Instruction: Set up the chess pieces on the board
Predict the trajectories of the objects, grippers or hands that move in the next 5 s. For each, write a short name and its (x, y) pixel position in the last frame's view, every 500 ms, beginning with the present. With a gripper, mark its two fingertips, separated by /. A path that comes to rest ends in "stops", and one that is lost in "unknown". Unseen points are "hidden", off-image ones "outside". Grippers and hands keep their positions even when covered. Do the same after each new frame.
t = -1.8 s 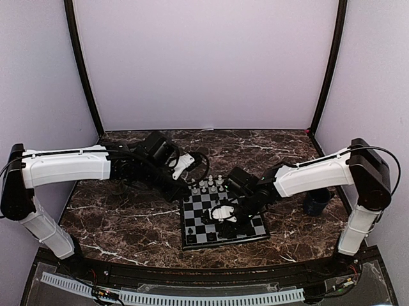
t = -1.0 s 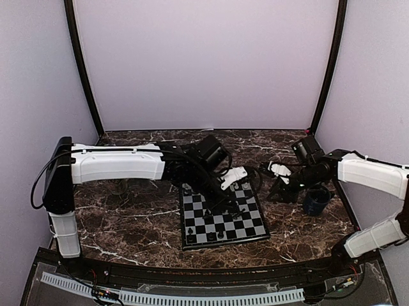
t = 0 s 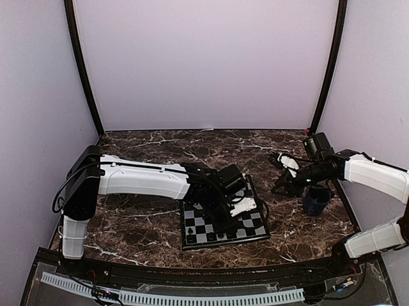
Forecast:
black chess bishop: hidden hidden (223, 208) (223, 208) (223, 208) (223, 208) (229, 208) (243, 217) (243, 228) (241, 231) (240, 231)
left gripper: (228, 231)/(233, 230) (228, 232)/(233, 231) (213, 204)/(219, 201) (187, 193)/(191, 188) (178, 178)/(182, 173) (177, 181)/(182, 176) (177, 182)/(182, 177) (179, 181)/(184, 175) (180, 180)/(185, 175) (180, 181)/(185, 175) (183, 182)/(188, 177)
right gripper: (271, 192)/(273, 184) (270, 194)/(273, 186) (262, 190)/(263, 184) (241, 193)/(241, 187) (224, 207)/(222, 202) (224, 209)/(221, 205) (229, 209)/(227, 205) (243, 218)/(241, 214) (244, 229)/(241, 226) (242, 230)/(238, 228) (240, 216)/(236, 212)

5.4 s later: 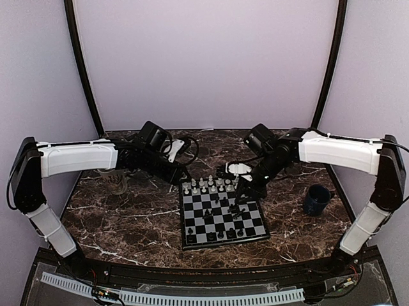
black chess pawn: (236, 207) (236, 207) (236, 207) (236, 207) (238, 206) (251, 202) (256, 213) (259, 221) stops
left gripper: (185, 183)/(191, 178) (187, 184)/(193, 179) (188, 184)/(194, 179) (188, 184)/(194, 180) (189, 184)/(194, 180) (190, 186)/(195, 181) (190, 186)/(195, 181) (191, 187)/(196, 182) (194, 190)/(200, 186) stops
right gripper: (238, 204)/(235, 200) (238, 206)/(235, 202) (238, 207)/(235, 204) (238, 207)/(235, 204) (239, 206)/(236, 203) (252, 203)/(250, 200) (257, 215)/(255, 211) (259, 221)/(256, 217) (250, 215)/(248, 212) (245, 214)/(243, 210) (243, 214)/(242, 210)

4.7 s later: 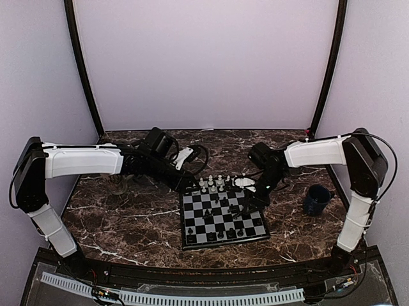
black chess knight: (238, 214) (239, 214) (240, 211) (235, 200) (231, 189) (231, 189) (228, 189) (211, 186) (194, 193) (190, 195) (189, 196)
left gripper: (196, 191)/(201, 187) (196, 191)/(201, 187) (206, 194)/(210, 190) (216, 193)/(219, 189) (223, 192)/(226, 188) (224, 192)/(226, 188) (224, 191)/(226, 188) (209, 189)/(211, 185) (192, 195)/(194, 192) (188, 196)/(190, 193) (188, 197)/(189, 194)
right gripper: (243, 214)/(242, 210) (243, 214)/(242, 210) (245, 211)/(244, 207) (241, 200)/(240, 197) (236, 191)/(235, 187) (236, 191)/(235, 187) (237, 193)/(236, 187) (247, 200)/(245, 195) (253, 212)/(248, 208) (257, 221)/(251, 219) (254, 222)/(249, 220)

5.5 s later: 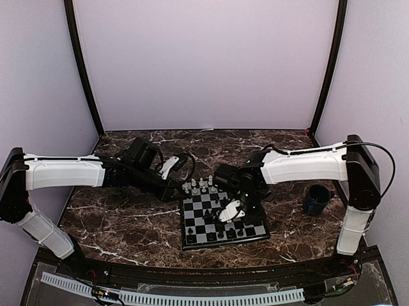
black chess knight: (189, 197) (190, 202) (199, 222) (200, 232) (200, 235) stops
left gripper: (187, 198)/(189, 195) (188, 204)/(190, 200) (196, 223)/(200, 220) (197, 233)/(202, 230) (197, 236)/(203, 233) (197, 236)/(204, 234) (201, 228)/(207, 224) (203, 215)/(209, 211) (196, 183)/(201, 177) stops
right gripper: (251, 223)/(247, 221) (249, 219)/(244, 216) (257, 183)/(255, 178) (261, 175)/(260, 170) (259, 175)/(259, 170) (259, 175)/(258, 171) (259, 157)/(258, 153) (257, 149)/(256, 145) (245, 198)/(243, 193) (237, 209)/(234, 204) (236, 212)/(233, 208)

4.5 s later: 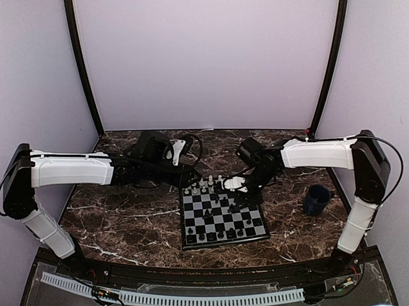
black chess rook: (233, 210) (233, 210) (233, 210) (230, 204) (224, 185) (223, 184) (224, 186) (240, 182) (258, 212) (262, 228) (261, 229)
left gripper: (197, 181)/(202, 175) (196, 184)/(201, 178) (196, 184)/(201, 178) (205, 184)/(209, 179) (218, 186)/(221, 181) (220, 186)/(222, 182) (221, 187)/(223, 184) (237, 184)/(240, 180) (255, 214)/(259, 210) (259, 229)/(264, 227) (258, 231)/(263, 228)
right gripper: (237, 208)/(234, 204) (236, 212)/(233, 208) (236, 212)/(233, 208) (232, 206)/(230, 202) (226, 187)/(224, 183) (225, 186)/(224, 183) (228, 190)/(227, 184) (258, 172)/(257, 167) (261, 169)/(261, 165) (261, 172)/(260, 166) (265, 168)/(262, 163)

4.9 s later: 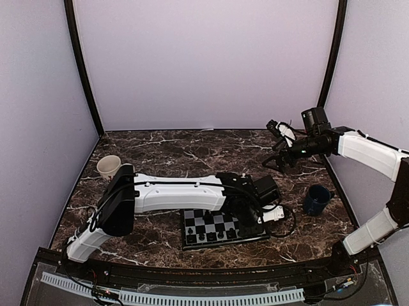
black chess pawn: hidden hidden hidden hidden hidden hidden (231, 207) (231, 207) (232, 207) (234, 212) (237, 220)
left gripper: (258, 231)/(263, 228) (258, 231)/(263, 228) (258, 231)/(263, 228) (258, 231)/(263, 228) (256, 230)/(264, 226) (235, 205)/(242, 200) (202, 170)/(208, 164) (189, 154)/(194, 149) stops
right gripper: (265, 168)/(262, 163) (265, 170)/(262, 165) (265, 170)/(262, 166) (265, 170)/(262, 166) (266, 165)/(263, 161) (259, 171)/(257, 166) (245, 194)/(242, 190) (236, 206)/(232, 203) (233, 209)/(230, 206) (236, 214)/(232, 211) (239, 221)/(235, 218)

